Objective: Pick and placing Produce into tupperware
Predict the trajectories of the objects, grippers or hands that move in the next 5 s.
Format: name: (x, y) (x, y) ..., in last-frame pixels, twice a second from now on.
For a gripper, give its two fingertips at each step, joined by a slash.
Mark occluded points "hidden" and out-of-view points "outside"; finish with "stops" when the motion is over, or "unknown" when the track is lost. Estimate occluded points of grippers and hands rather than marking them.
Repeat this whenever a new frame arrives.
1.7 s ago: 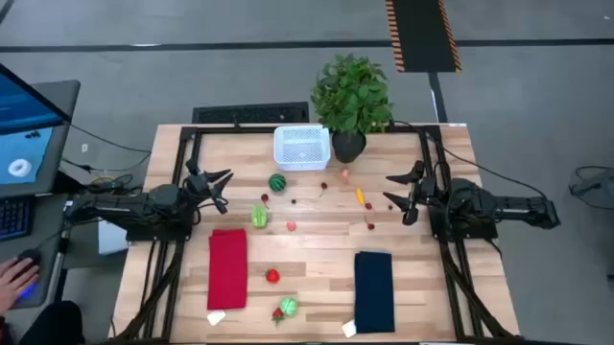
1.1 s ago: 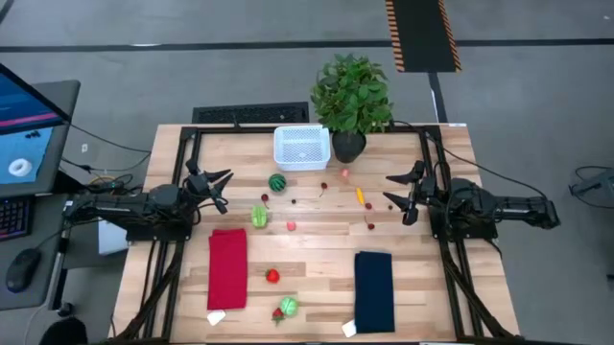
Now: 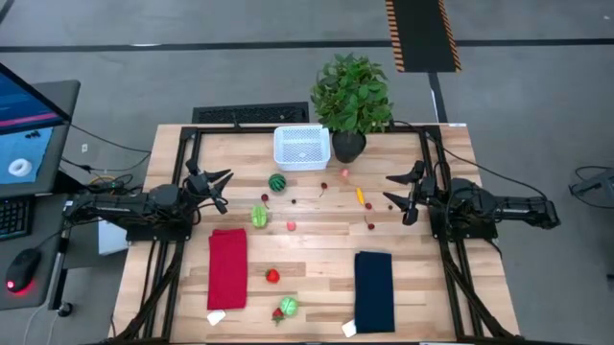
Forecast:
robot's left gripper: (232, 171)/(234, 173) (232, 171)/(234, 173) (231, 169)/(233, 172) (241, 190)/(242, 193) (229, 223)/(227, 226) (234, 173)/(235, 175) (236, 176)/(237, 178) (240, 184)/(241, 186) stops
robot's right gripper: (383, 193)/(386, 178) (383, 193)/(386, 178) (382, 192)/(387, 176) (383, 200)/(385, 183) (387, 200)/(384, 187) (384, 184)/(387, 174) (376, 190)/(382, 180) (374, 207)/(380, 200) (376, 211)/(385, 207) (368, 215)/(378, 211) (370, 213)/(371, 213)

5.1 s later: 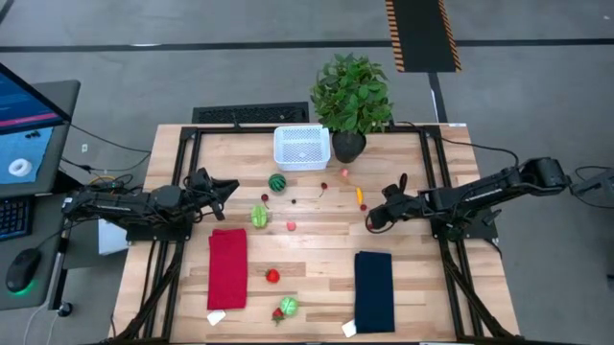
dark red cherry: (364, 207) (352, 200) (337, 177) (313, 162) (309, 151) (309, 153) stops
robot's left gripper: (239, 182)/(240, 184) (239, 182)/(240, 184) (239, 182)/(240, 184) (239, 182)/(240, 184) (239, 183)/(240, 185) (239, 183)/(240, 185) (239, 183)/(240, 185) (239, 183)/(240, 185) (239, 183)/(241, 185) (240, 184)/(241, 186) (244, 196)/(244, 199)
robot's right gripper: (370, 213)/(370, 213) (358, 205)/(358, 205) (343, 183)/(343, 183) (318, 168)/(318, 168) (314, 153)/(315, 153) (312, 157)/(315, 154) (303, 177)/(305, 173) (331, 199)/(333, 196) (353, 220)/(358, 213) (358, 224)/(365, 217) (355, 225)/(362, 217)

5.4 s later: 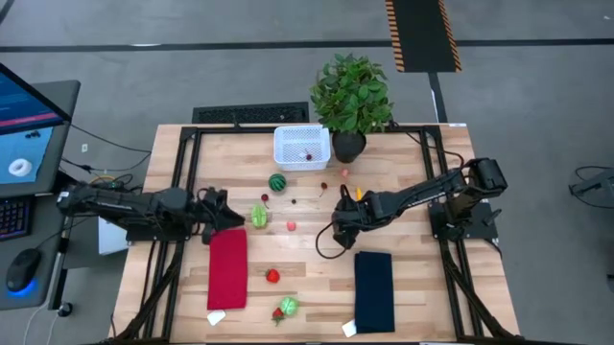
red strawberry: (272, 276) (272, 276) (272, 276) (272, 276) (272, 276) (272, 276) (277, 266) (281, 256) (286, 240) (290, 198) (295, 157)
robot's left gripper: (245, 221)/(244, 225) (245, 243)/(244, 247) (259, 247)/(257, 257) (263, 261)/(261, 270) (263, 266)/(261, 275) (263, 266)/(262, 275) (264, 273)/(264, 273) (271, 266)/(271, 266) (281, 233)/(281, 233) (279, 171)/(279, 171) (285, 138)/(285, 138)
robot's right gripper: (347, 224)/(353, 216) (345, 223)/(351, 214) (320, 238)/(322, 227) (338, 246)/(337, 235) (339, 252)/(338, 241) stops

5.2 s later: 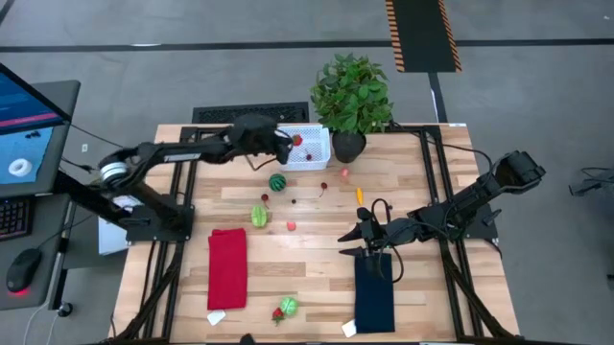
robot's left gripper: (293, 141)/(293, 141) (297, 146)/(298, 147) (292, 144)/(297, 149) (289, 169)/(292, 175) (284, 198)/(287, 205) (286, 215)/(289, 222) (290, 222)/(292, 229) (293, 223)/(294, 230) (292, 220)/(294, 228) stops

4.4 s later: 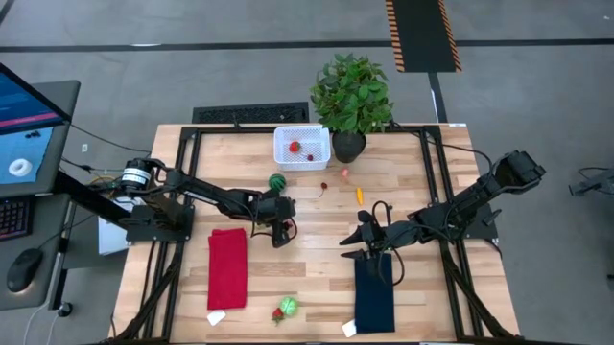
small pink peach: (291, 226) (291, 226) (291, 226) (294, 227) hidden hidden hidden hidden hidden hidden (296, 145)
robot's left gripper: (290, 218)/(291, 226) (288, 220)/(290, 227) (288, 223)/(290, 228) (294, 226)/(295, 230) (300, 216)/(300, 220) (299, 187)/(300, 191) (294, 157)/(295, 160) (287, 143)/(289, 146) (286, 142)/(290, 147) (287, 146)/(292, 156) (289, 165)/(291, 178)

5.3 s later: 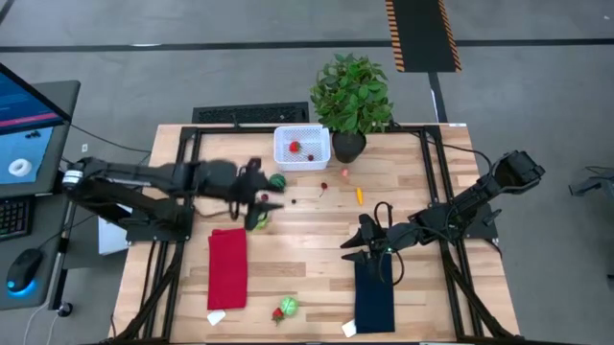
robot's left gripper: (284, 193)/(284, 207) (280, 226)/(279, 240) stops
robot's right gripper: (342, 258)/(341, 247) (339, 252)/(338, 242) (343, 224)/(348, 217) (356, 218)/(360, 214) (363, 220)/(367, 216) (366, 221)/(371, 217) (365, 224)/(370, 219) (366, 222)/(366, 222) (347, 213)/(347, 213) (321, 186)/(321, 186) (316, 160)/(316, 160)

